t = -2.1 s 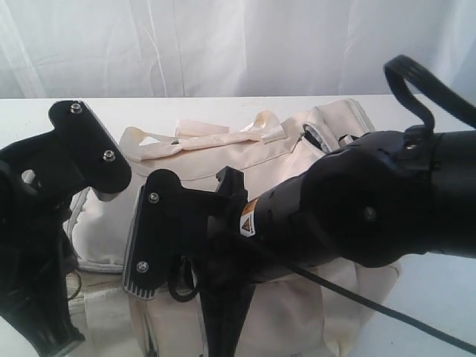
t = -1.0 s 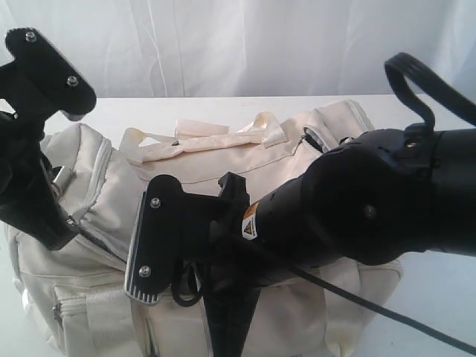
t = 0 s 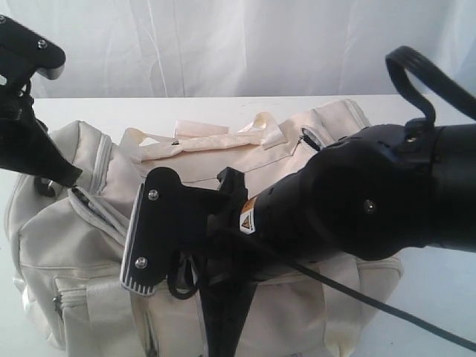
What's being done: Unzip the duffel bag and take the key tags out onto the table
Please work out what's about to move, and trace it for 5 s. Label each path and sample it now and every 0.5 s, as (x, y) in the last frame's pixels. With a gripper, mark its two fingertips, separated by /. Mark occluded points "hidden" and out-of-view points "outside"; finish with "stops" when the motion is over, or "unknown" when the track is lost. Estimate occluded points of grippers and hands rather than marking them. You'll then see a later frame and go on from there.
robot's left gripper: (40, 146)/(45, 148) (41, 167)/(45, 169) (34, 191)/(37, 193) (28, 190)/(31, 192) (32, 135)/(36, 137) (30, 153)/(33, 155) (28, 205)/(29, 209) (25, 190)/(24, 230) (44, 201)/(40, 241) (56, 217)/(55, 233) (60, 178)/(60, 183)
robot's right gripper: (178, 289)/(179, 286) (180, 309)/(185, 284) (72, 299)/(92, 235) (80, 271)/(81, 267) (83, 279)/(84, 276) (84, 281)/(85, 278) stops

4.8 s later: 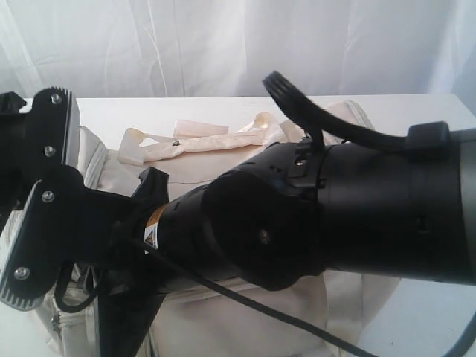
robot's left gripper: (60, 201)/(60, 206) (63, 149)/(64, 154) (71, 114)/(73, 118) (54, 80)/(73, 103) outside outside outside stops
robot's right gripper: (85, 285)/(86, 282) (82, 278)/(83, 276) (86, 286)/(87, 283) (89, 290)/(90, 287) (110, 246)/(131, 192) (166, 284)/(183, 224) (181, 296)/(192, 238) (198, 233)/(199, 230) (196, 222)/(197, 219) (205, 238)/(222, 187) (215, 237)/(224, 206)

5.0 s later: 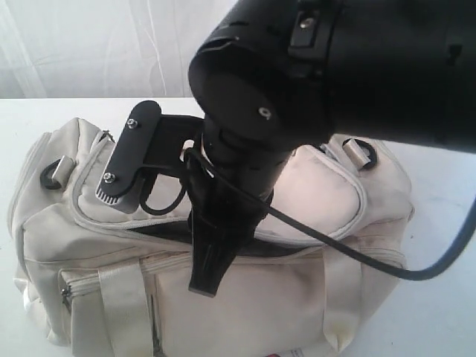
beige duffel bag: (210, 231) (210, 225) (210, 216) (210, 221) (210, 224) stops
robot's left gripper: outside outside outside outside outside (1, 331)/(4, 334) stops
robot's right gripper: (215, 237)/(224, 206) (214, 72)/(215, 71) (218, 36)/(236, 9) (243, 24)/outside (240, 44)/(240, 44) (237, 104)/(237, 104) (245, 180)/(245, 180) (236, 186)/(253, 160) (246, 210)/(257, 181) (253, 207)/(254, 206) (262, 171)/(262, 171)

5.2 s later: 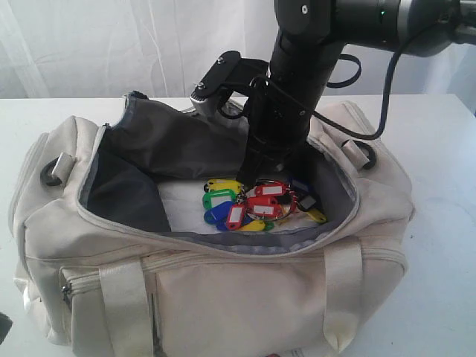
beige duffel bag: (210, 228) (210, 228) (210, 228) (210, 228) (210, 228) (210, 228) (210, 228) (210, 228) (204, 227) (193, 225) (178, 213)
ring of colourful key tags: (259, 205) (259, 205) (257, 202) (252, 200) (228, 187) (219, 139) (329, 117) (389, 197) (416, 265) (380, 282) (354, 263)
robot's right gripper: (260, 169)/(260, 169) (239, 238)/(259, 205) (241, 235)/(248, 222) (230, 202)/(240, 190) (213, 162)/(225, 150) (198, 91)/(213, 80) (287, 34)/(307, 20) (391, 107)/(413, 91) (396, 259)/(416, 244) (314, 253)/(329, 241) (295, 220)/(310, 209)

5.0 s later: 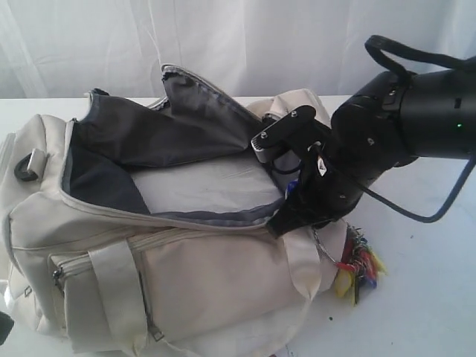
ring of colourful key tags: (353, 262) (370, 290) stops
robot's left gripper: (6, 331)/(9, 333) (6, 331)/(9, 333) (6, 331)/(9, 333) (6, 331)/(9, 333) (6, 331)/(9, 333) (7, 329)/(9, 331) (10, 223)/(13, 224) (10, 219)/(13, 220) outside outside outside
robot's right gripper: (299, 222)/(314, 211) (348, 246)/(364, 233) (362, 242)/(377, 228) (361, 244)/(390, 218) (359, 208)/(403, 186) (353, 196)/(359, 193) (356, 99)/(356, 99) stops

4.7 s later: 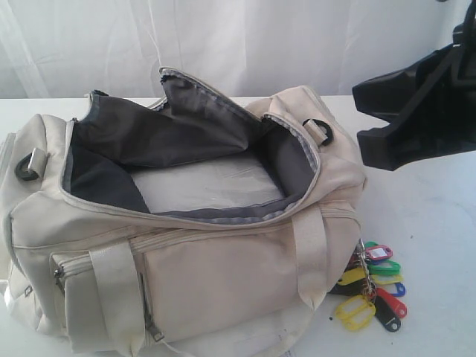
robot's right gripper: (355, 98)/(355, 98) (355, 98)/(355, 98) (355, 98)/(355, 98) (355, 98)/(355, 98) (355, 98)/(355, 98) (402, 64)/(402, 64) outside outside outside stops

